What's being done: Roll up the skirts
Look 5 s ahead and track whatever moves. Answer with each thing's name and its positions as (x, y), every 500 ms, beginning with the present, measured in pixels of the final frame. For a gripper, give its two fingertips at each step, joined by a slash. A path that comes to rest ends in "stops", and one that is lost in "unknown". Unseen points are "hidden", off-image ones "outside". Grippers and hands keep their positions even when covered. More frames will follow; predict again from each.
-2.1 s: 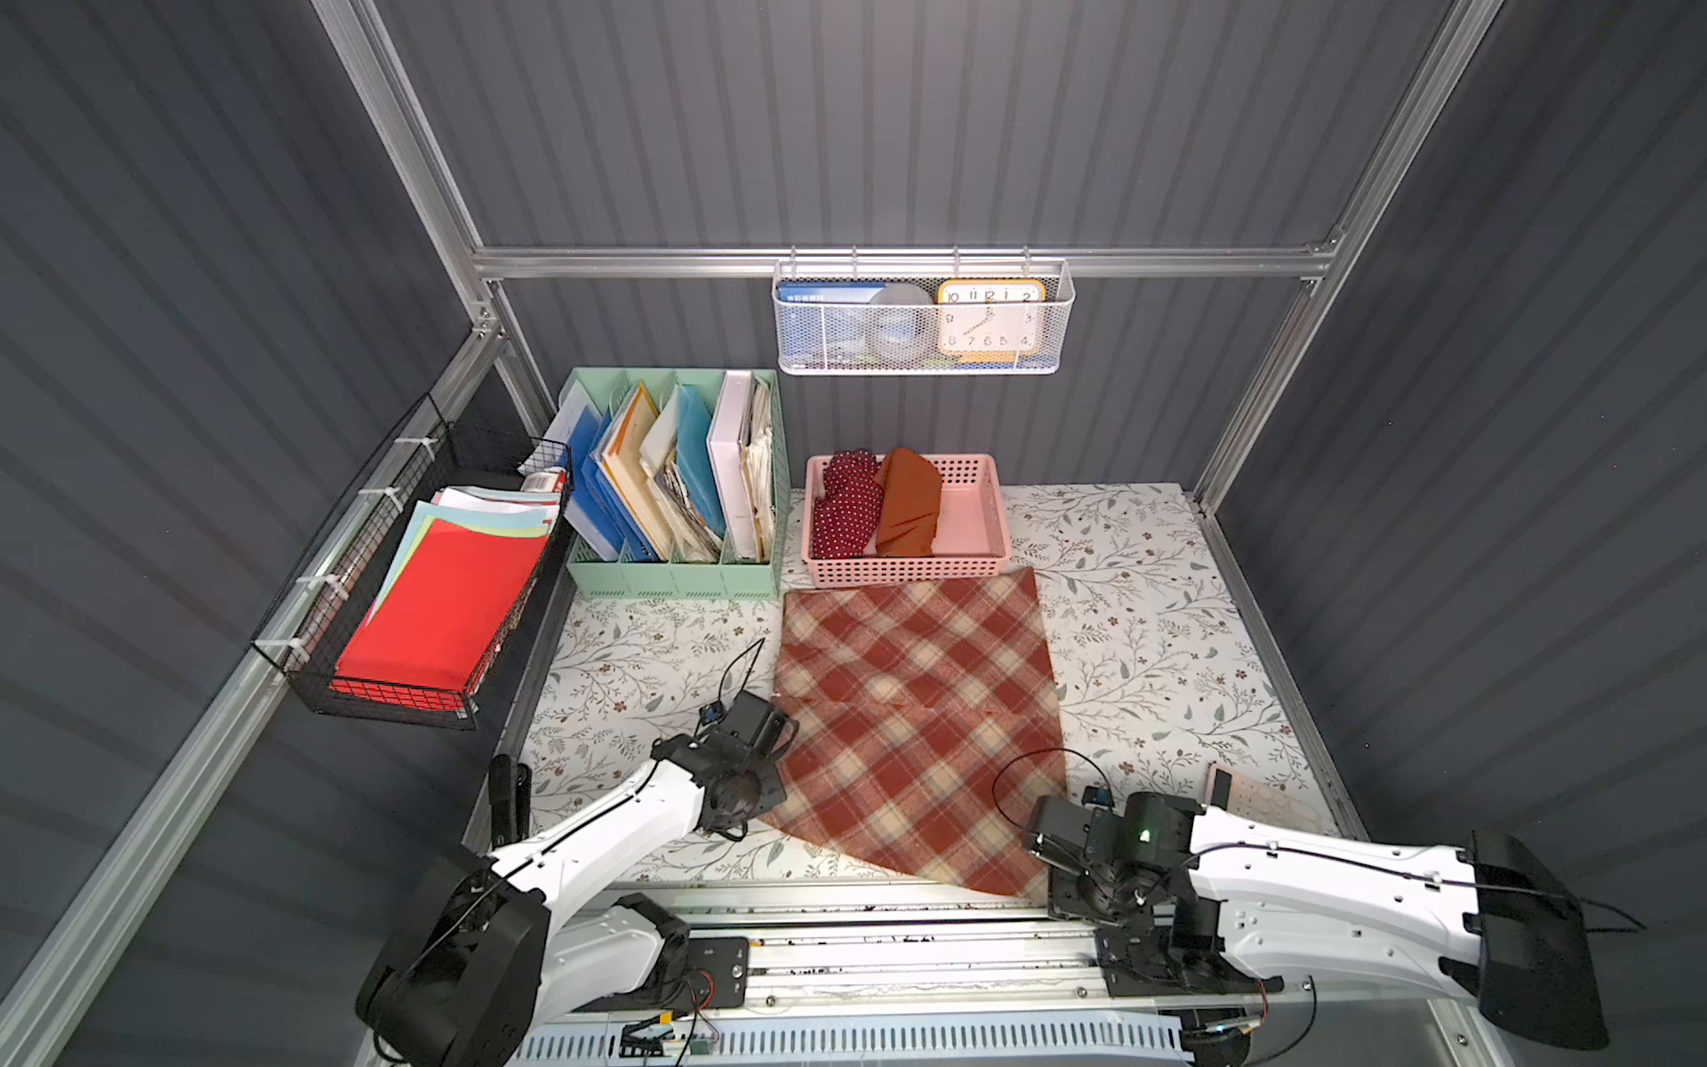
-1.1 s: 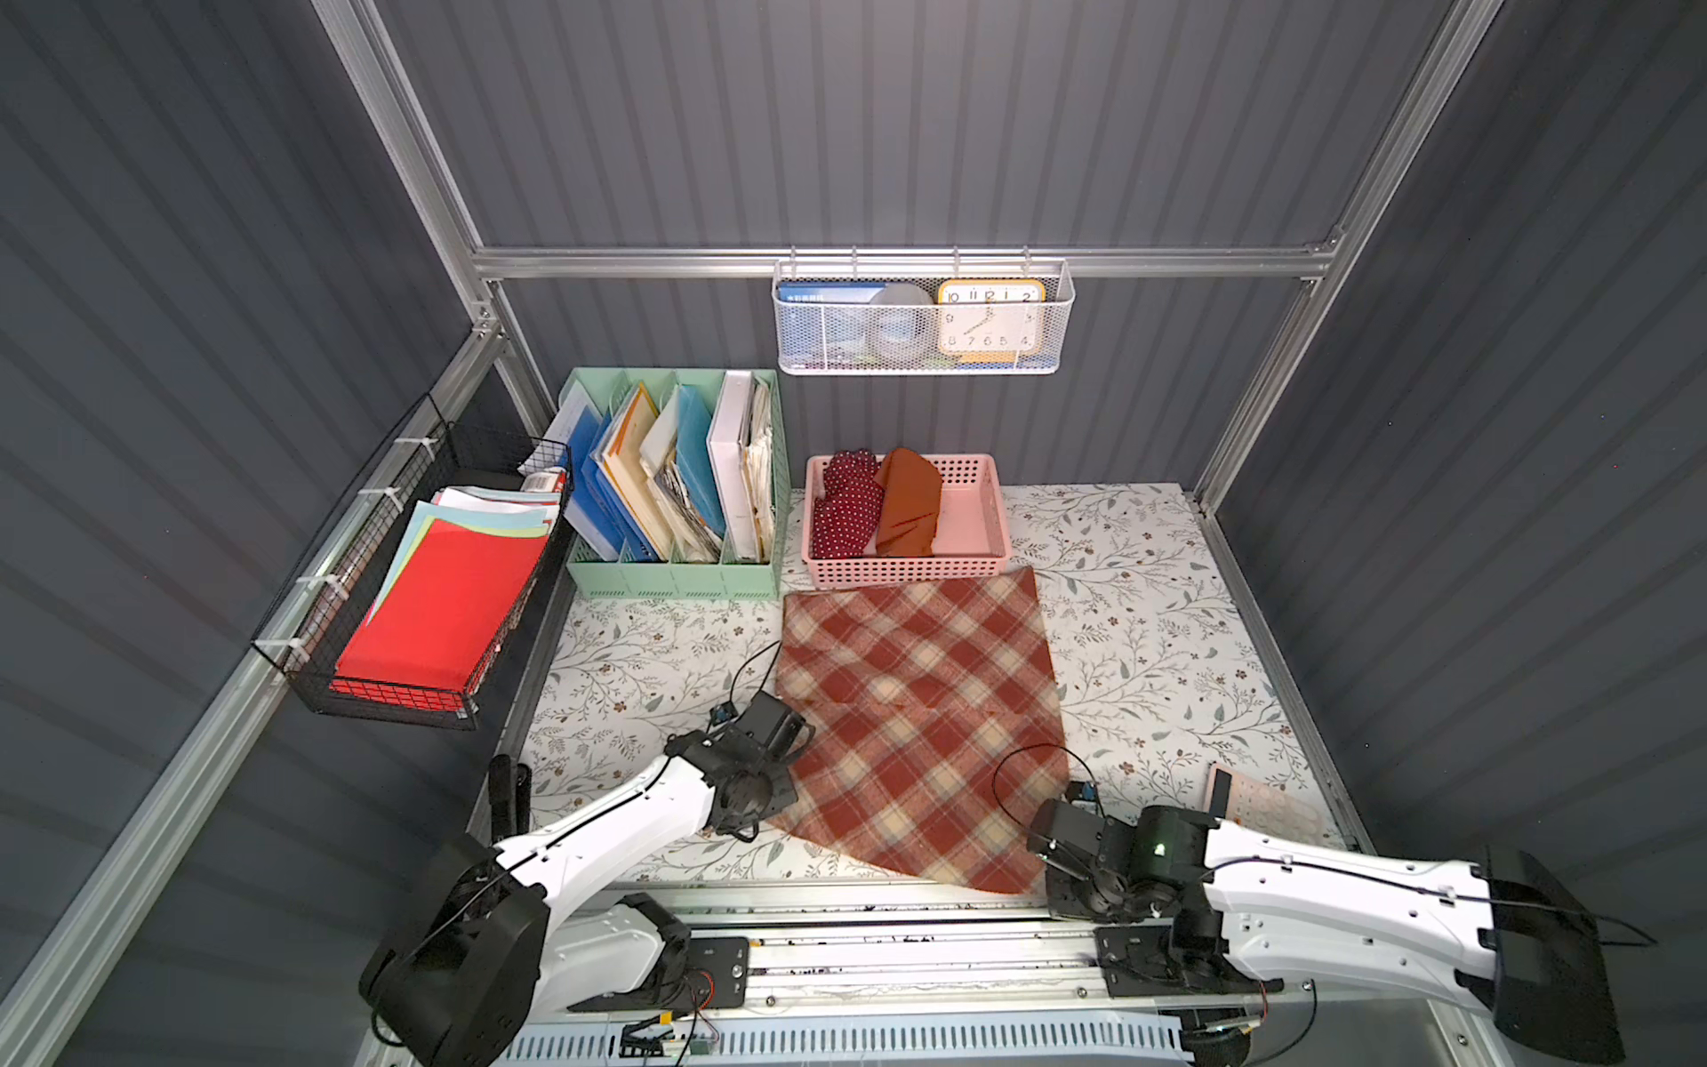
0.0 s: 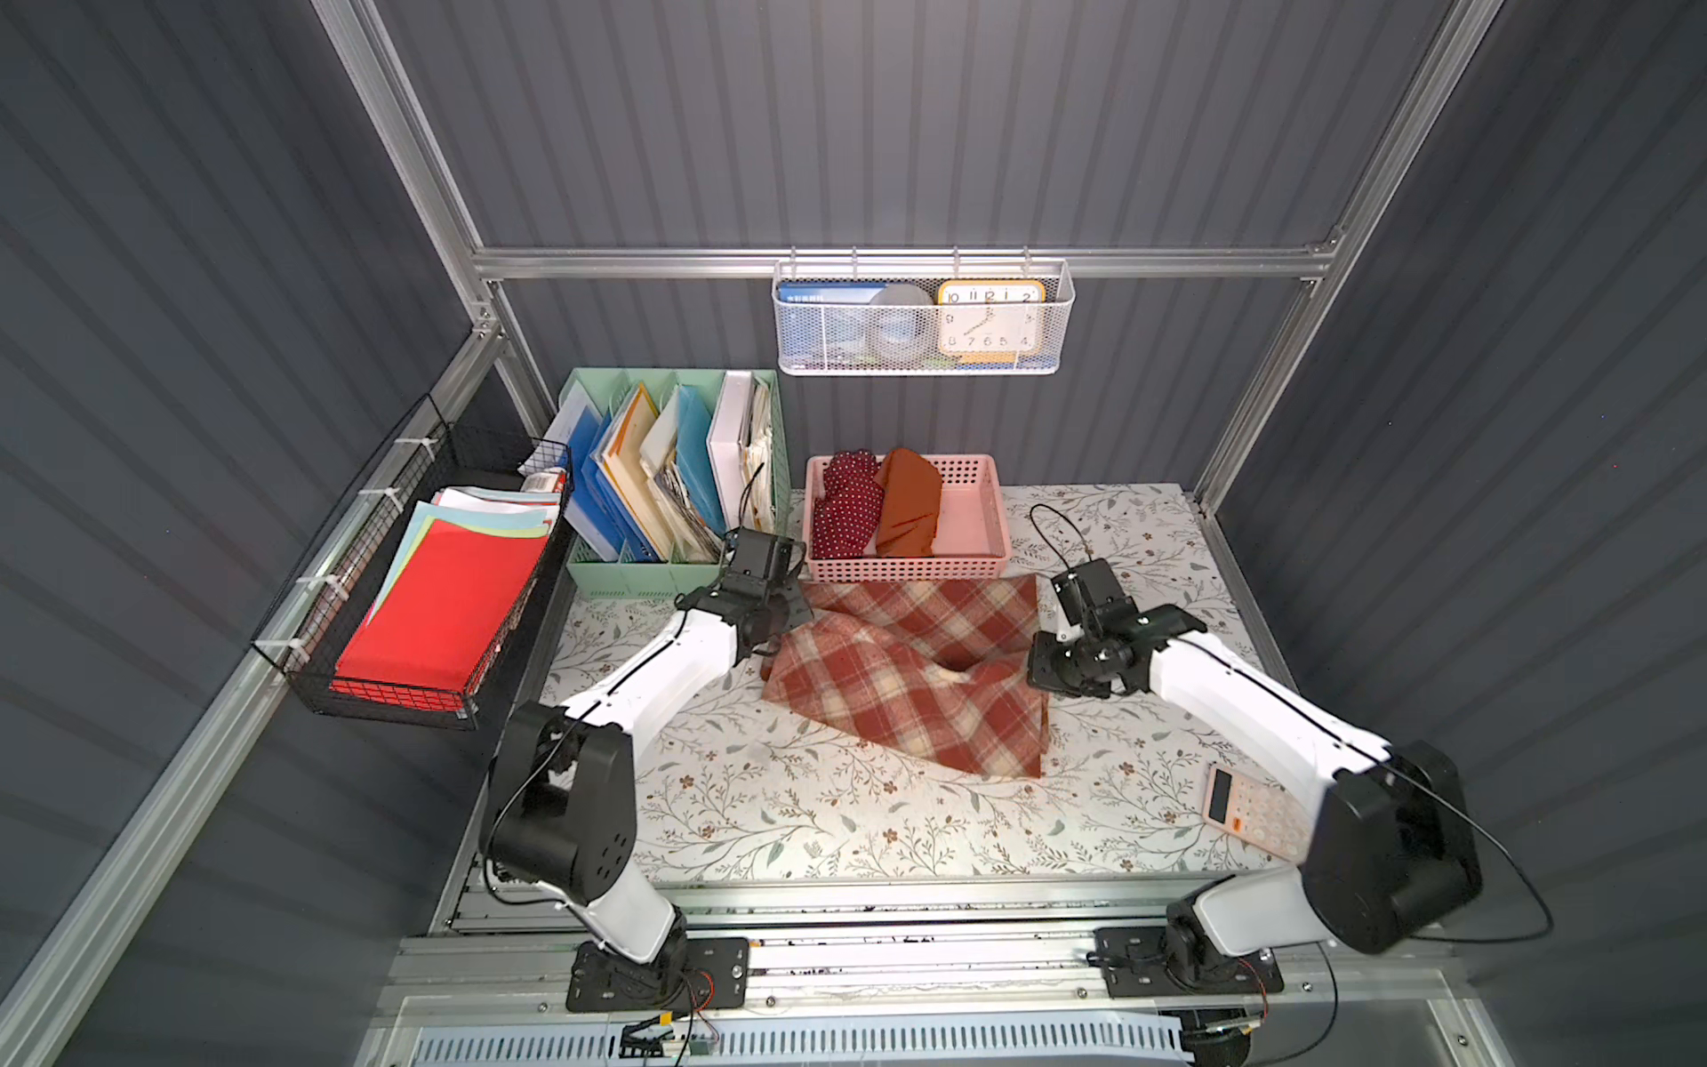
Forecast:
red plaid skirt: (915, 670) (909, 654) (909, 649) (910, 648) (921, 667) (960, 750) stops
robot's left gripper: (786, 604)/(786, 604) (788, 579)/(788, 579) (782, 579)/(805, 568) (766, 565)/(795, 550) (752, 647)/(758, 644) (824, 700)/(843, 692) (842, 714)/(879, 708) (839, 781)/(874, 782) (849, 777)/(849, 777) (821, 770)/(834, 769) (808, 746)/(836, 742)
robot's right gripper: (1036, 675)/(1038, 675) (1026, 619)/(1027, 620) (1015, 602)/(1039, 613) (944, 640)/(954, 640) (868, 686)/(869, 686) (1005, 771)/(1014, 771) (1004, 649)/(1045, 652) (984, 645)/(1005, 648) (999, 642)/(1001, 643) (985, 624)/(992, 626) (977, 625)/(1004, 629)

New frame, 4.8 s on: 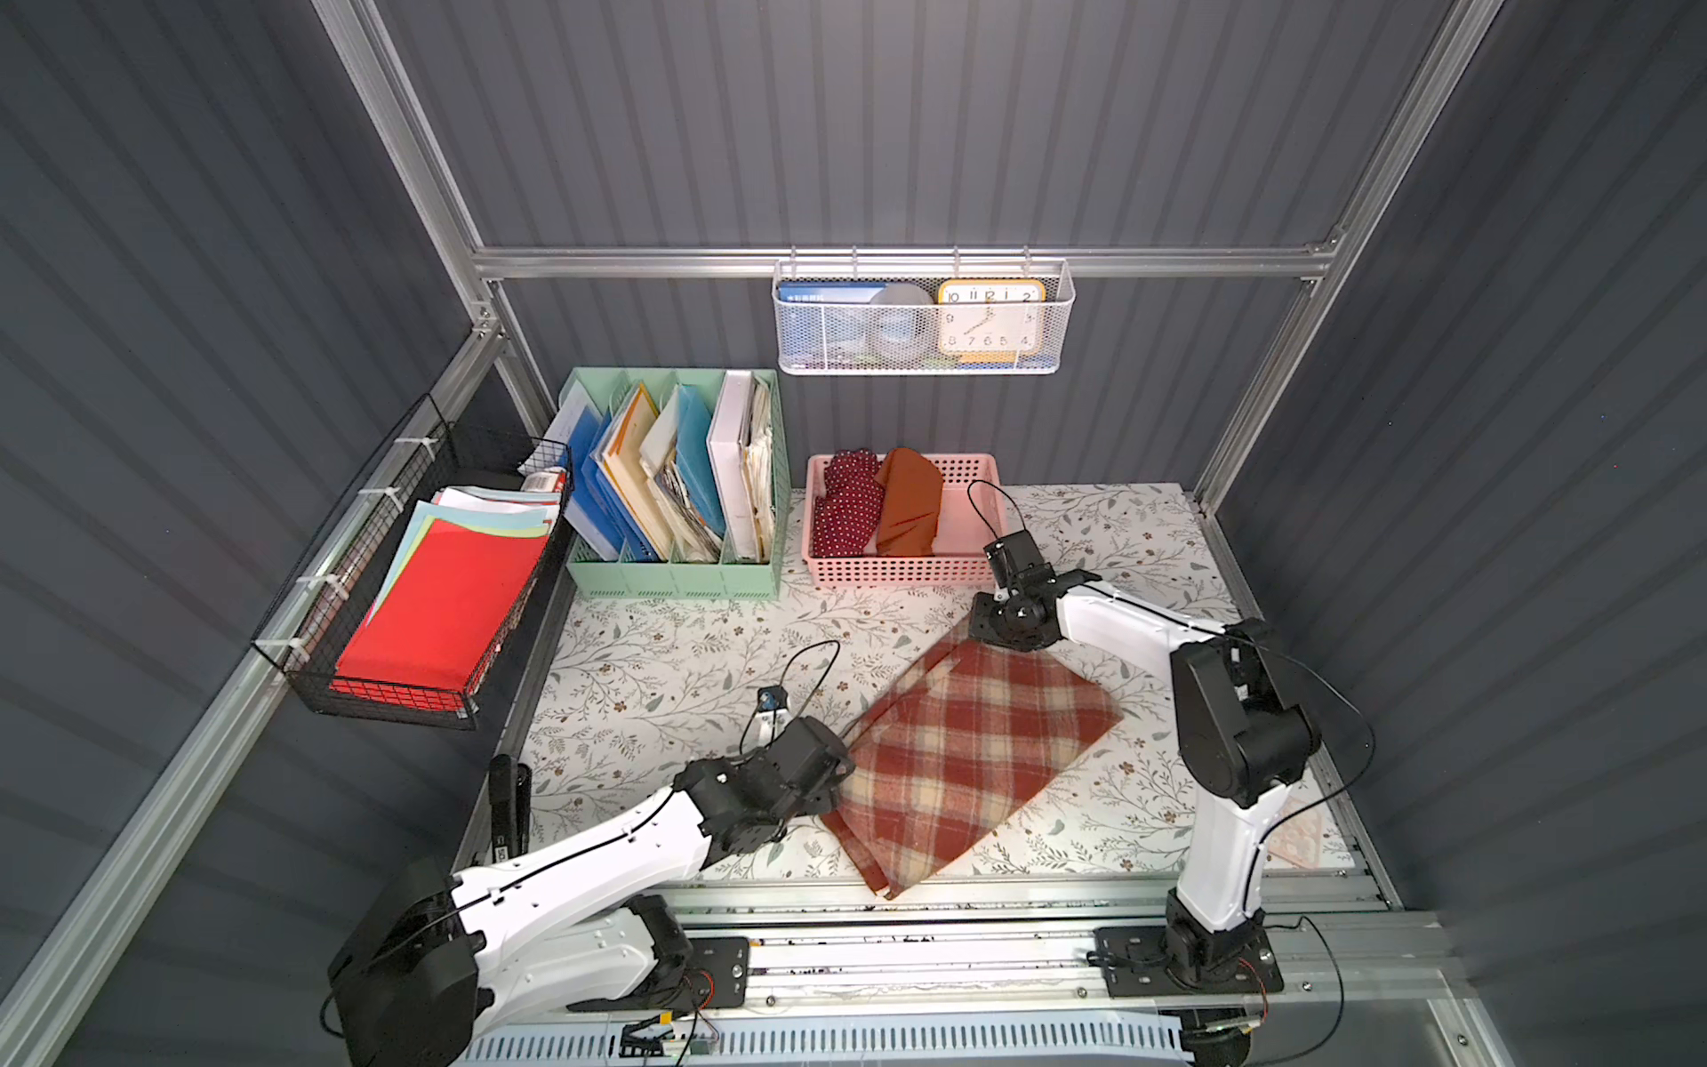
red plaid skirt: (963, 747) (961, 745) (953, 734) (958, 721) (987, 718) (987, 715) (987, 712) (984, 712) (991, 706) stops
robot's left gripper: (785, 771)/(829, 763) (884, 720)/(884, 720) (858, 754)/(858, 754) (849, 740)/(849, 740) (940, 790)/(940, 790) (884, 766)/(945, 767) (880, 788)/(940, 791) (902, 798)/(909, 798) (950, 772)/(950, 772) (936, 754)/(936, 754) (933, 756)/(933, 756)
robot's right gripper: (969, 627)/(996, 632) (991, 677)/(992, 677) (977, 672)/(978, 672) (970, 648)/(971, 649) (975, 639)/(989, 641) (1004, 670)/(1029, 673) (1034, 720)/(1061, 723) (1036, 735)/(1062, 737) (1016, 737)/(1056, 734) (968, 839)/(1025, 791) (932, 845)/(981, 789)

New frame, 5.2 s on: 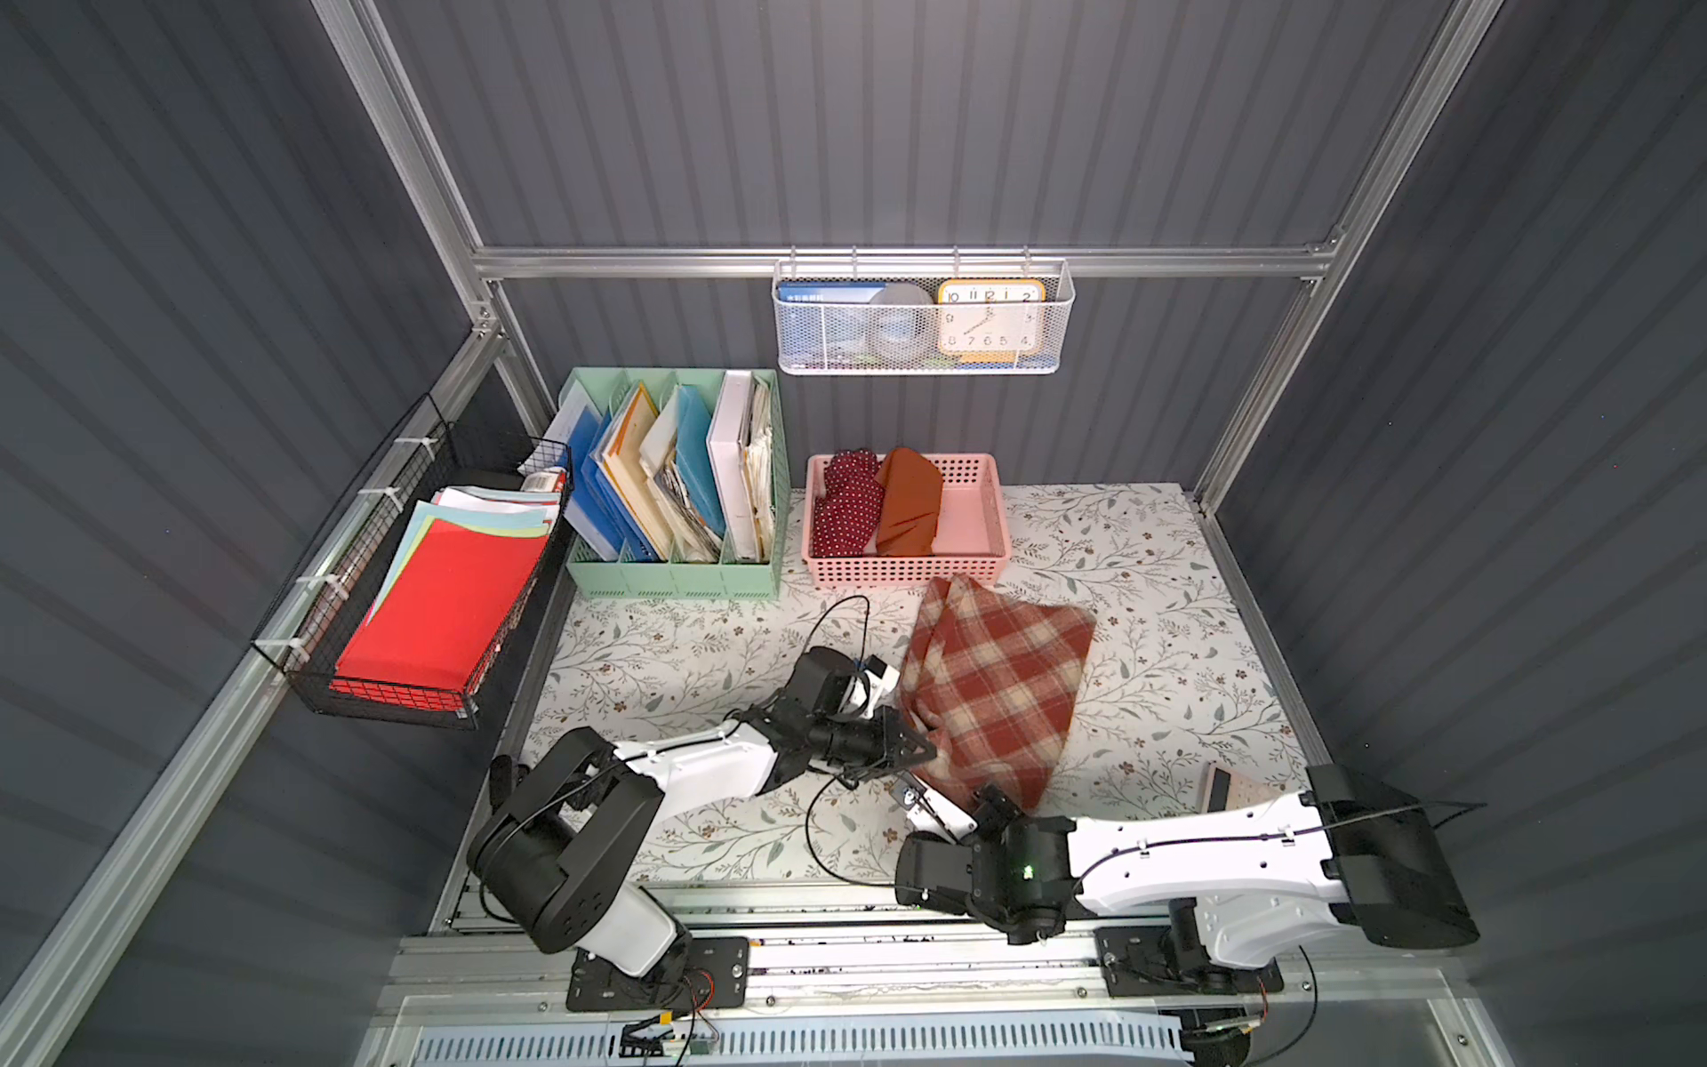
red plaid skirt: (995, 694) (993, 694) (990, 694) (989, 696) (986, 694) (983, 692) (973, 715) stops
robot's left gripper: (932, 755)/(932, 755) (929, 759)/(929, 759) (914, 772)/(914, 772) (911, 773)/(911, 773) (900, 770)/(904, 768) (839, 760)/(880, 734) (816, 752)/(863, 728) (810, 742)/(851, 724) (817, 784)/(850, 764) (843, 786)/(880, 768) (843, 783)/(883, 765)
robot's right gripper: (925, 854)/(972, 795) (933, 834)/(978, 783) (958, 798)/(998, 767) (958, 804)/(976, 789) (960, 806)/(966, 799) (952, 831)/(956, 823) (930, 832)/(937, 825) (899, 824)/(904, 823) (908, 805)/(924, 802) (921, 795)/(941, 787) (926, 791)/(946, 779)

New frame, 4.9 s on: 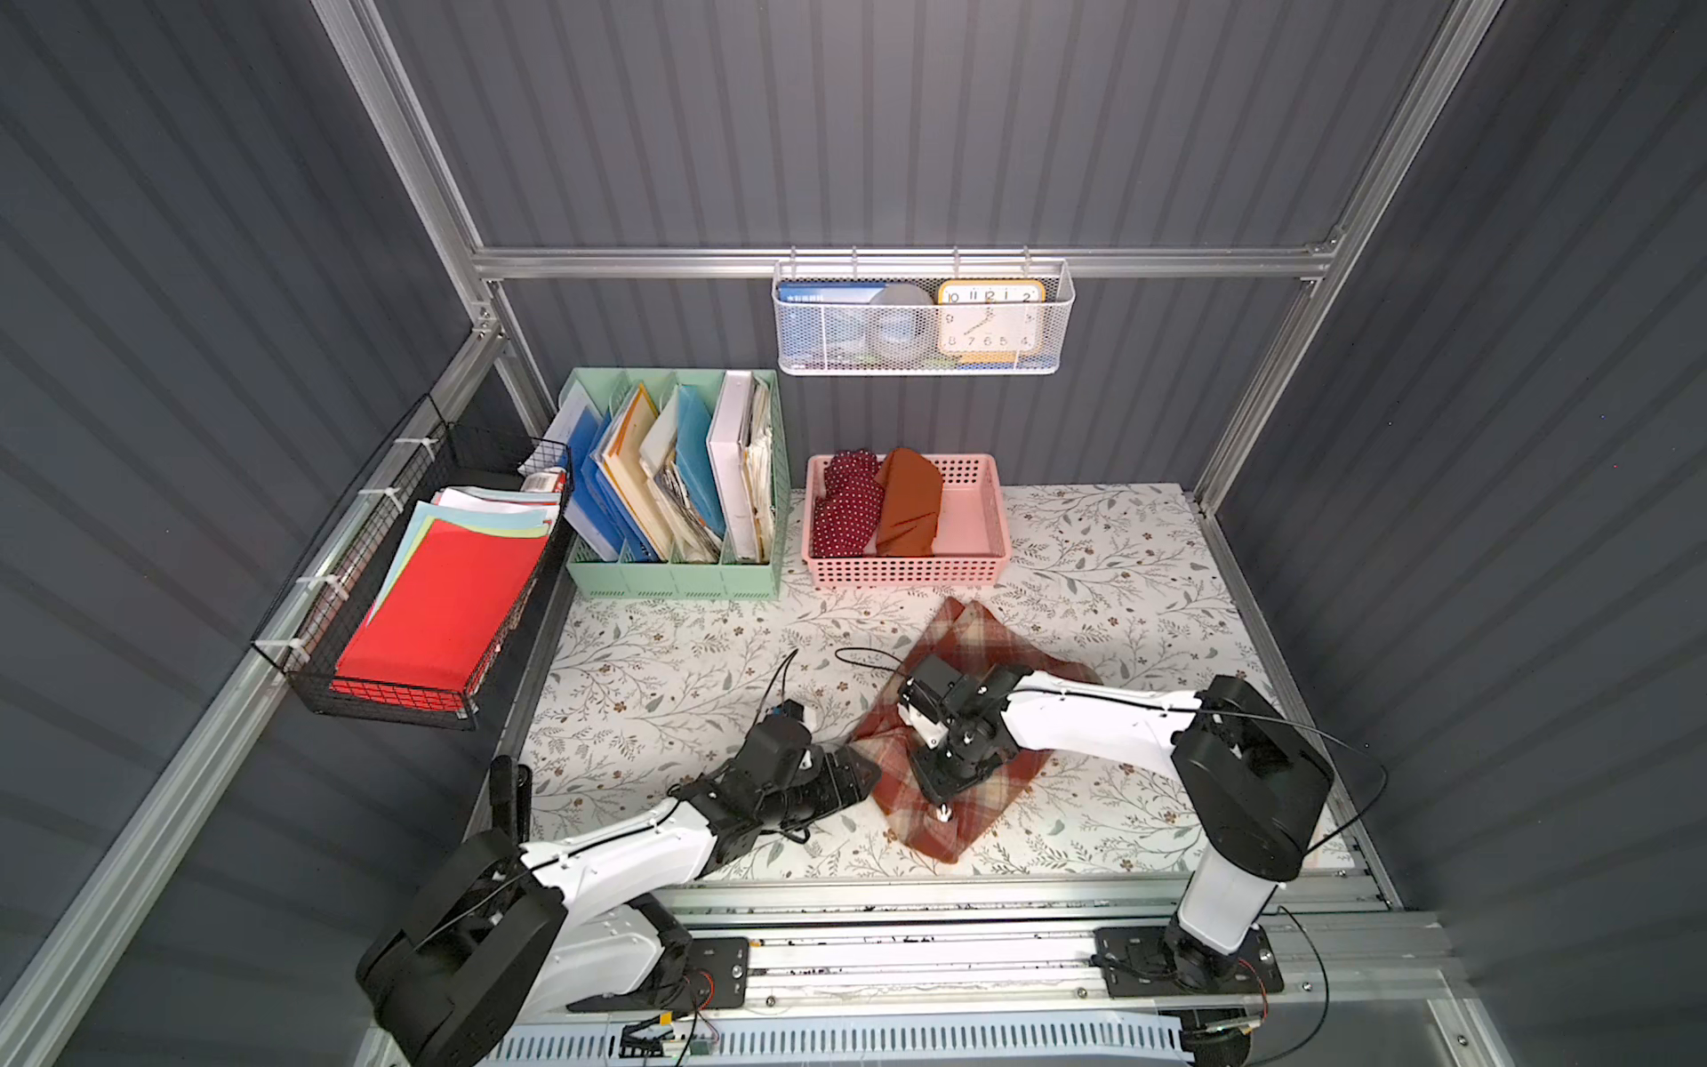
robot's left gripper: (841, 790)/(879, 771) (860, 763)/(895, 753) (893, 746)/(897, 745) (898, 761)/(898, 761) (886, 775)/(887, 775) stops
robot's right gripper: (926, 792)/(946, 780) (926, 791)/(946, 778) (929, 782)/(949, 770) (939, 784)/(966, 764) (952, 856)/(994, 829) (935, 851)/(963, 836) (975, 812)/(980, 811) (970, 816)/(1004, 805) (938, 887)/(967, 841) (901, 889)/(922, 830) (917, 849)/(935, 801)

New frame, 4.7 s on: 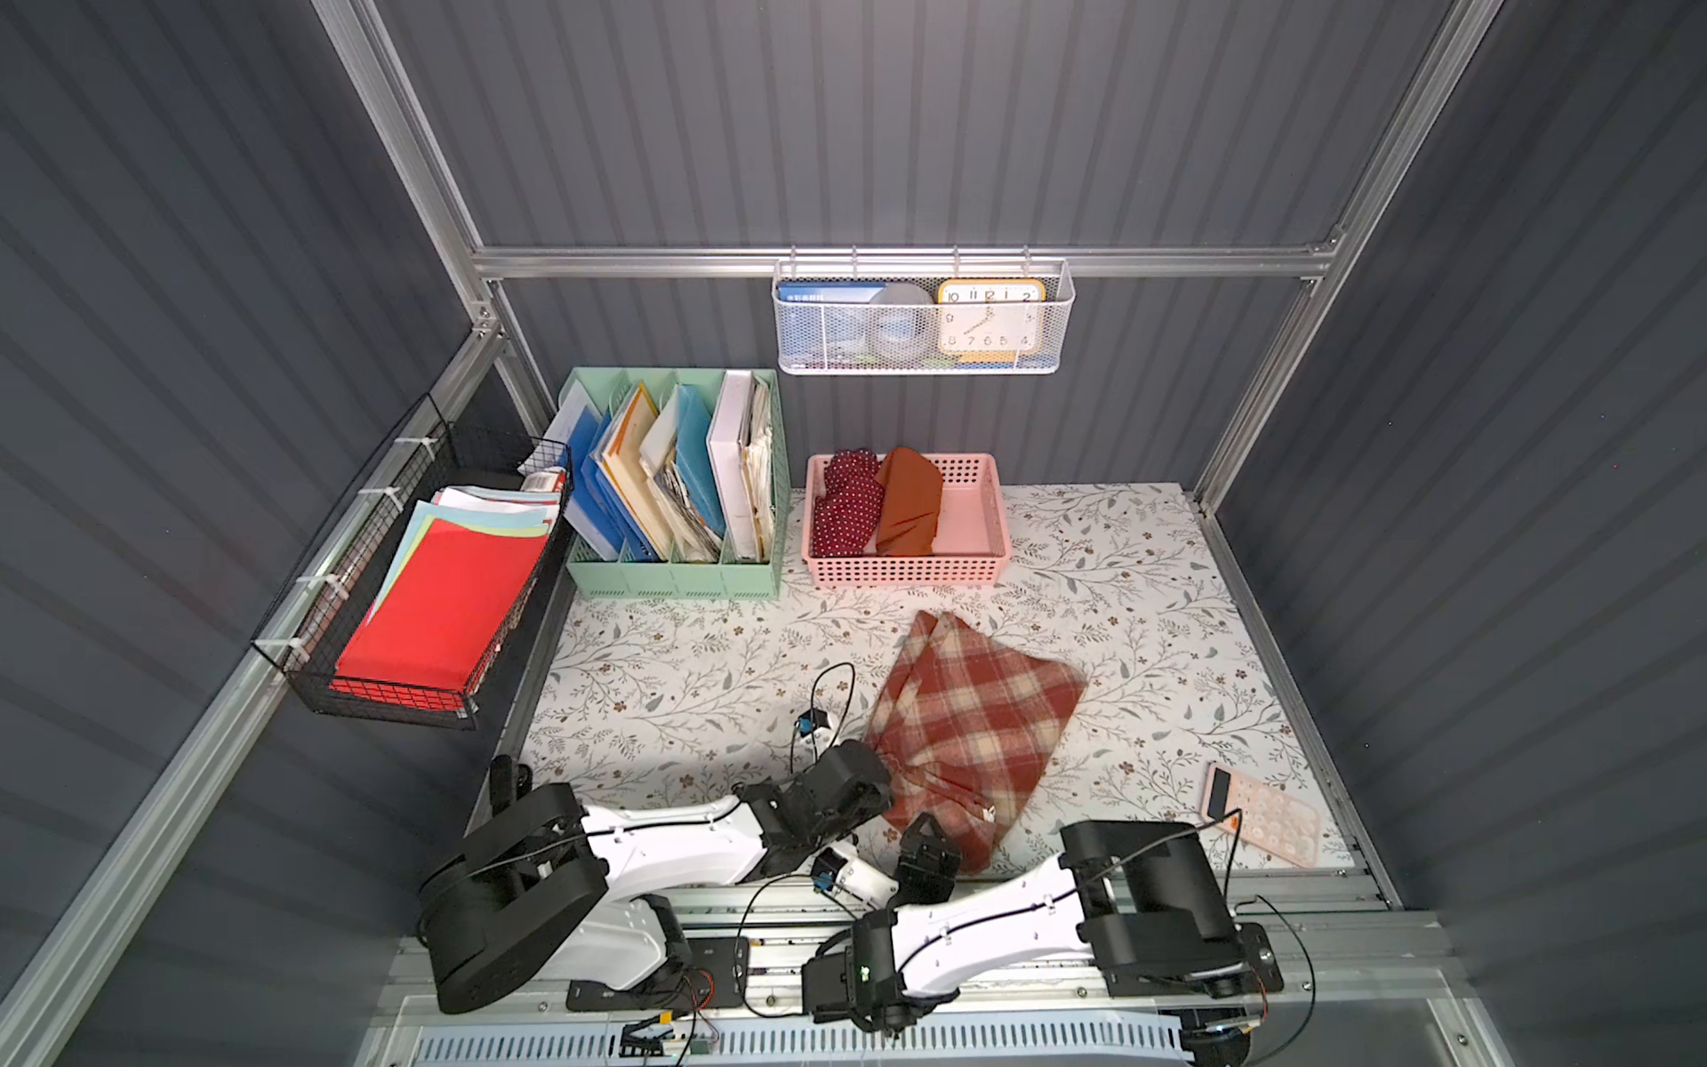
red plaid skirt: (968, 726) (967, 721) (966, 716) (965, 714) (961, 721) (958, 728) (948, 742) (932, 766) (944, 762) stops
robot's left gripper: (887, 777)/(887, 777) (882, 768)/(882, 768) (876, 747)/(876, 747) (875, 739)/(875, 739) (845, 760)/(881, 732) (776, 778)/(818, 735) (747, 785)/(794, 741) (766, 785)/(815, 743) (808, 787)/(859, 751) (844, 770)/(894, 738) (861, 760)/(909, 730)
robot's right gripper: (908, 868)/(928, 815) (914, 841)/(932, 797) (913, 817)/(930, 782) (918, 801)/(923, 791) (903, 817)/(906, 812) (903, 813)/(907, 809) (898, 838)/(902, 835) (918, 829)/(920, 830) (947, 802)/(956, 802) (957, 803)/(971, 798) (977, 804)/(991, 799)

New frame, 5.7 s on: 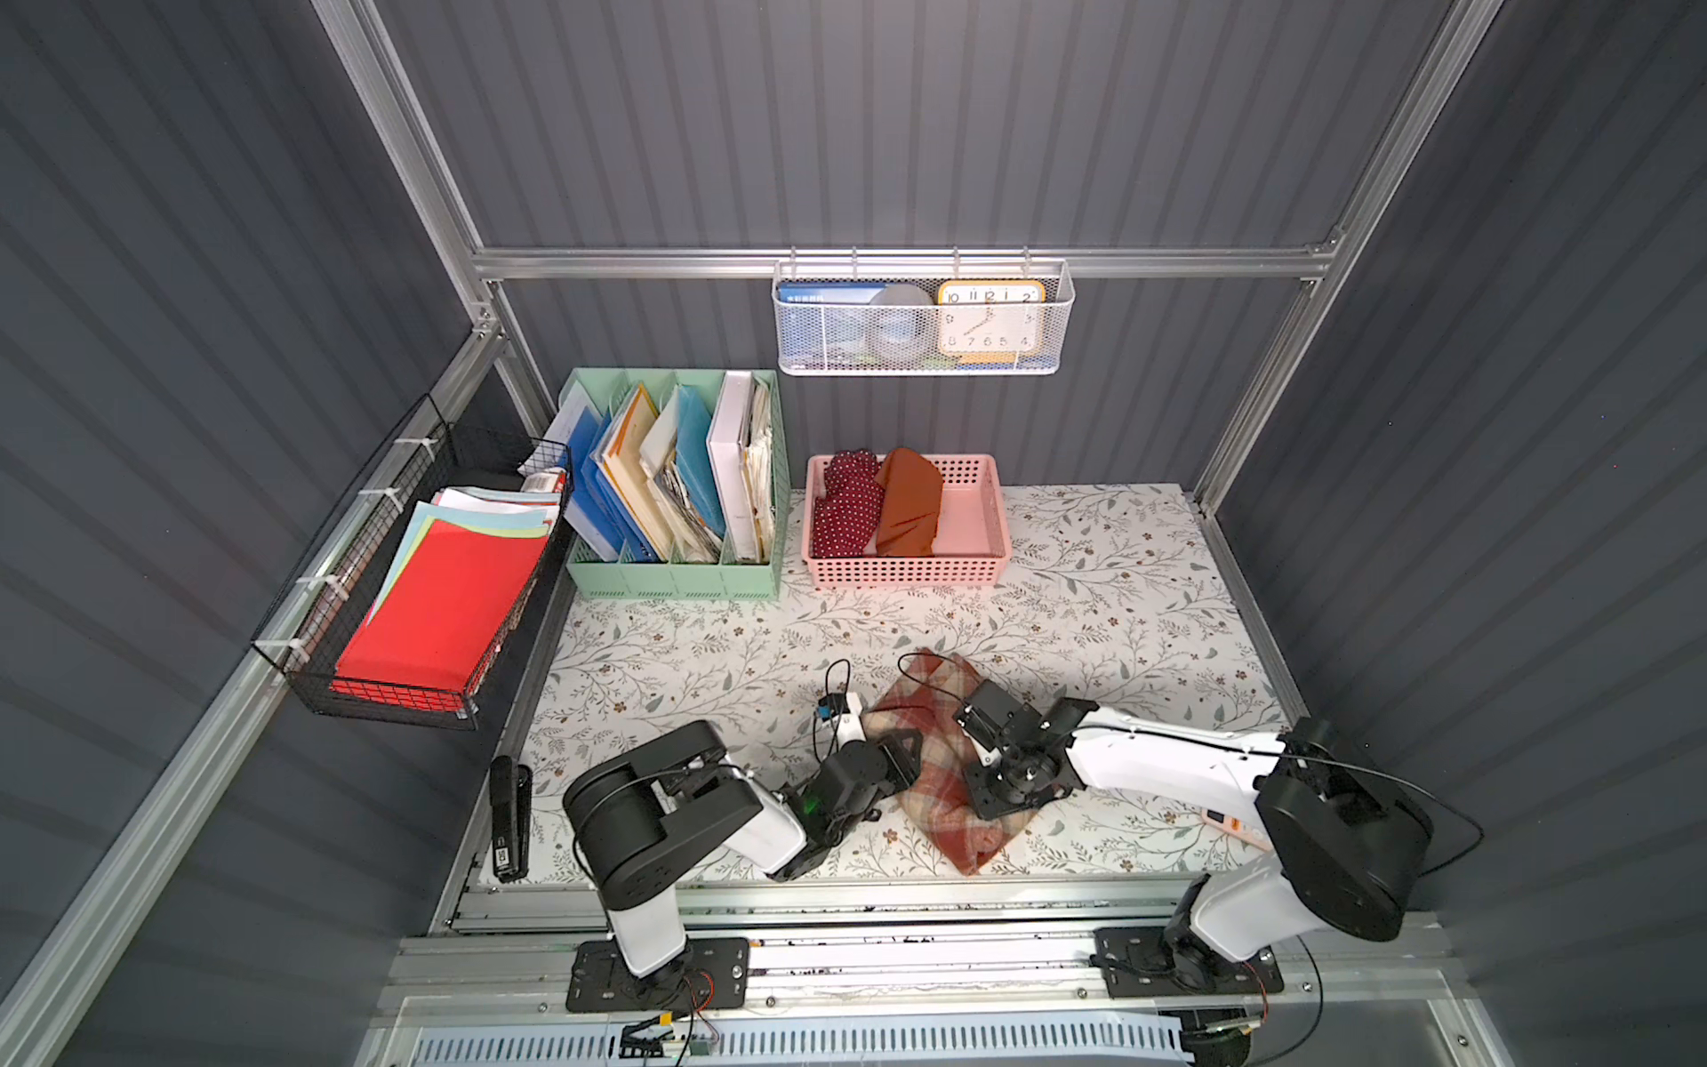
red plaid skirt: (955, 760) (946, 760) (944, 759) (938, 751) (942, 745) (943, 750) (930, 742) (922, 725) stops
robot's left gripper: (903, 745)/(922, 737) (893, 743)/(895, 742) (884, 755)/(886, 754) (870, 756)/(873, 755) (874, 754)/(876, 753) (884, 751)/(886, 750) (873, 741)/(876, 739) (879, 737)/(880, 735) (879, 732)/(881, 730) stops
robot's right gripper: (977, 804)/(990, 799) (980, 799)/(1004, 789) (951, 867)/(982, 824) (920, 864)/(941, 813) (930, 863)/(957, 811) (1034, 756)/(1083, 749) (1027, 769)/(1027, 769) (987, 700)/(988, 700) (983, 715)/(1027, 703) (951, 853)/(991, 791) (941, 848)/(959, 788)

